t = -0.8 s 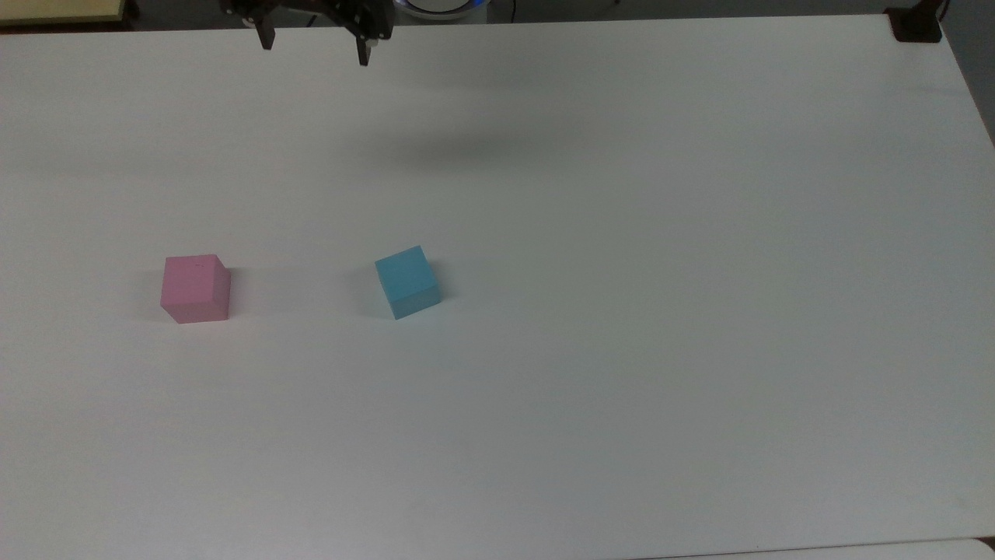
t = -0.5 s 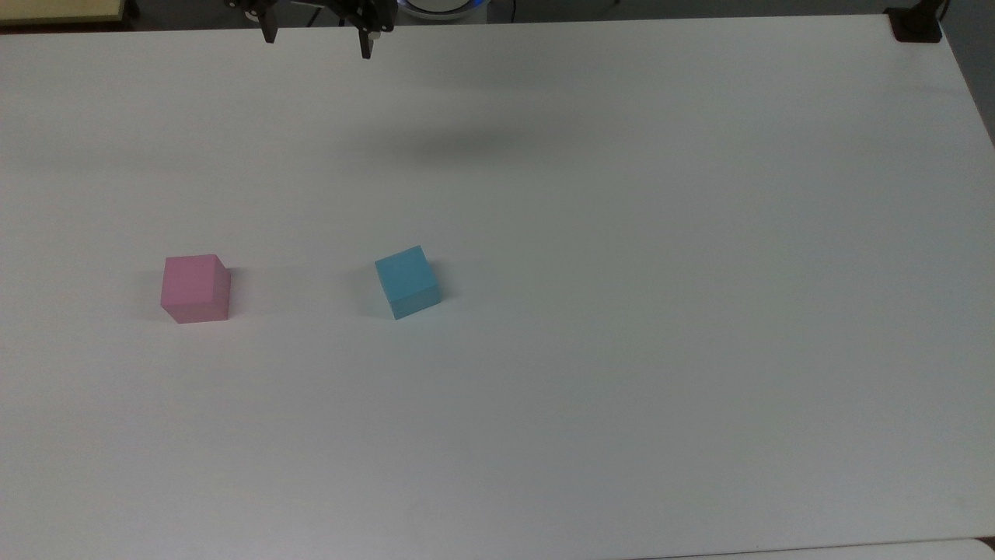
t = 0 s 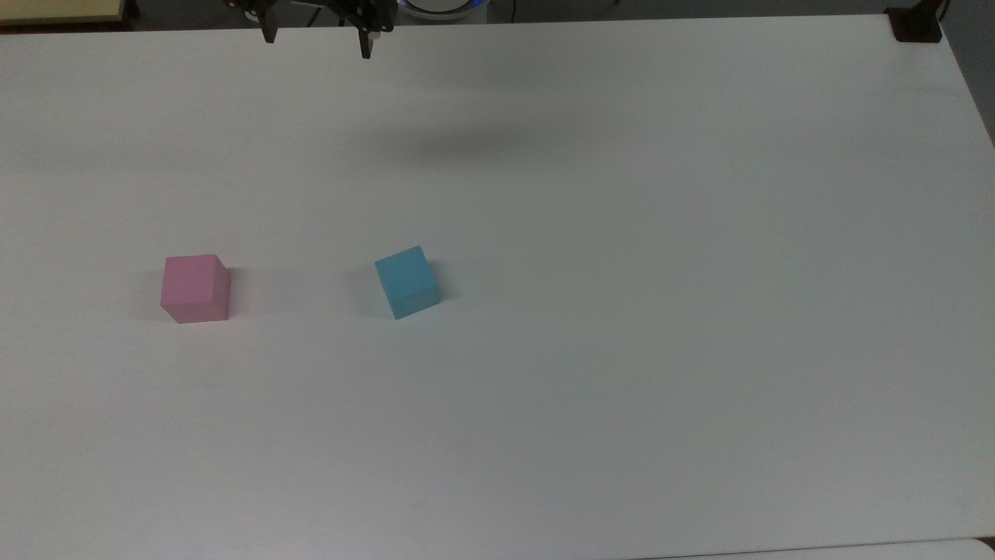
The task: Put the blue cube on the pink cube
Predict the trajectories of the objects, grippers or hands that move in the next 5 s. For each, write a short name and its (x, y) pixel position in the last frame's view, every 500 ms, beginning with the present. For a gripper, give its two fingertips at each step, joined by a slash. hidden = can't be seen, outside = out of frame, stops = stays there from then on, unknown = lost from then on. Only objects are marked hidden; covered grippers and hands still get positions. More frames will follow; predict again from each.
blue cube: (407, 282) (407, 282) (407, 282) (407, 282) (401, 279) (358, 268) (223, 243) (162, 257) (172, 262) (180, 266) (180, 266)
gripper: (274, 36)/(361, 51) (281, 51)/(369, 62) (340, 176)/(421, 168) (372, 271)/(439, 251) (385, 287)/(430, 274) (341, 274)/(385, 266) (198, 236)/(248, 238) (136, 250)/(185, 255) (155, 255)/(203, 260) (143, 252)/(209, 258) (113, 223)/(196, 230)

